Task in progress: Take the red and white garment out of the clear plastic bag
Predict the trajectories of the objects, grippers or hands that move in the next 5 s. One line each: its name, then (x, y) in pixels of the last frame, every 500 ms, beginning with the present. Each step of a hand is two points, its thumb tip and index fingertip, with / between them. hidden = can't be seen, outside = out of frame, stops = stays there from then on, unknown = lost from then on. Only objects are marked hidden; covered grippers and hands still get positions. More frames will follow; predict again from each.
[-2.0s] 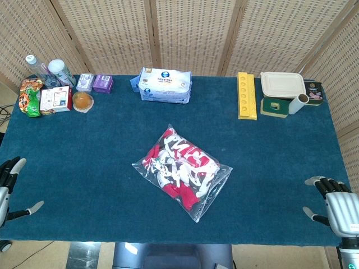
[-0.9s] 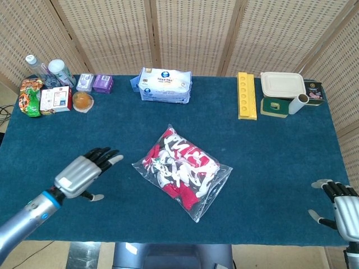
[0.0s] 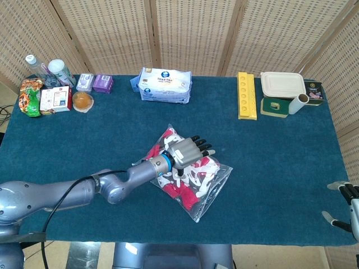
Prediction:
clear plastic bag: (183, 172) (188, 174) (187, 174) (190, 172) (195, 153) (196, 162) (200, 168) (204, 170) stops
red and white garment: (181, 168) (185, 171) (185, 172) (188, 171) (193, 153) (194, 161) (199, 166) (202, 169) stops
left robot hand: (182, 177)/(215, 152) (195, 183)/(224, 161) (197, 178)/(216, 159) (196, 170)/(211, 155) (188, 155)/(200, 139) (187, 165)/(199, 150) (191, 170)/(205, 154) (195, 171)/(210, 156) stops
right robot hand: (323, 212)/(328, 187) (328, 213)/(335, 188) (327, 214)/(335, 188) (325, 213)/(332, 187) (317, 206)/(323, 180) (294, 195)/(295, 172) (260, 190)/(256, 168) (241, 191)/(235, 170) (234, 191)/(228, 170) (233, 191)/(227, 170) (237, 185)/(232, 166)

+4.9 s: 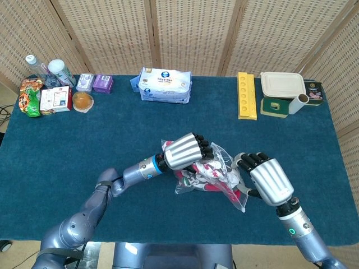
left robot hand: (197, 173)/(212, 159) (196, 172)/(211, 157) (196, 172)/(211, 157) (197, 173)/(213, 157) (199, 173)/(214, 158) (200, 174)/(215, 159) (199, 175)/(214, 160) (197, 175)/(213, 158) (192, 172)/(219, 146) (168, 159)/(187, 134) (151, 155)/(168, 133)
right robot hand: (237, 186)/(232, 166) (240, 184)/(234, 165) (234, 187)/(228, 167) (234, 188)/(228, 167) (233, 187)/(226, 167) (231, 186)/(225, 167) (230, 186)/(224, 168) (229, 186)/(222, 169) (231, 186)/(224, 169) (233, 184)/(227, 168) (234, 185)/(227, 169)

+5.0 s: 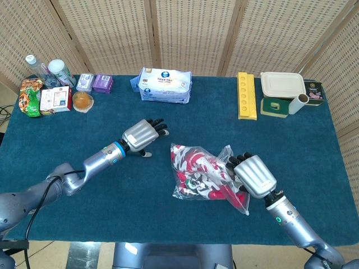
clear plastic bag: (206, 175) (207, 175) (208, 175) (204, 178) (191, 185) (183, 188) (182, 185) (177, 180) (164, 173) (146, 166) (130, 161)
red and white garment: (206, 175) (207, 175) (208, 175) (204, 178) (191, 184) (183, 187) (183, 185) (185, 181) (190, 175) (201, 171) (221, 170)
left robot hand: (151, 155)/(168, 133) (165, 155)/(179, 138) (174, 155)/(185, 141) (169, 155)/(178, 144) (154, 158)/(161, 150) (146, 159)/(150, 152) (146, 156)/(148, 151) (137, 152)/(139, 149) (124, 148)/(125, 145) (103, 143)/(104, 141) (83, 141)/(84, 133)
right robot hand: (234, 185)/(227, 169) (236, 184)/(229, 168) (237, 184)/(230, 168) (232, 189)/(225, 173) (221, 198)/(212, 183) (217, 202)/(208, 186) (219, 200)/(210, 184) (224, 195)/(217, 178) (231, 191)/(223, 174) (244, 183)/(238, 165) (263, 177)/(256, 156)

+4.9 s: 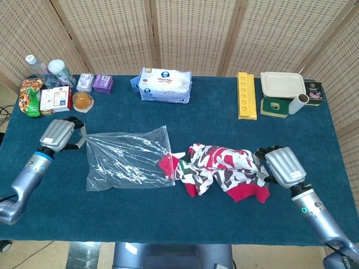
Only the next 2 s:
red and white garment: (220, 171) (227, 168) (232, 166) stops
left robot hand: (85, 139)/(85, 136) (77, 149)/(78, 120) (65, 156)/(61, 116) (39, 179)/(29, 147) (26, 208)/(13, 179)
right robot hand: (261, 177)/(255, 159) (267, 177)/(260, 147) (275, 179)/(269, 144) (286, 184)/(284, 156) (290, 196)/(289, 171)

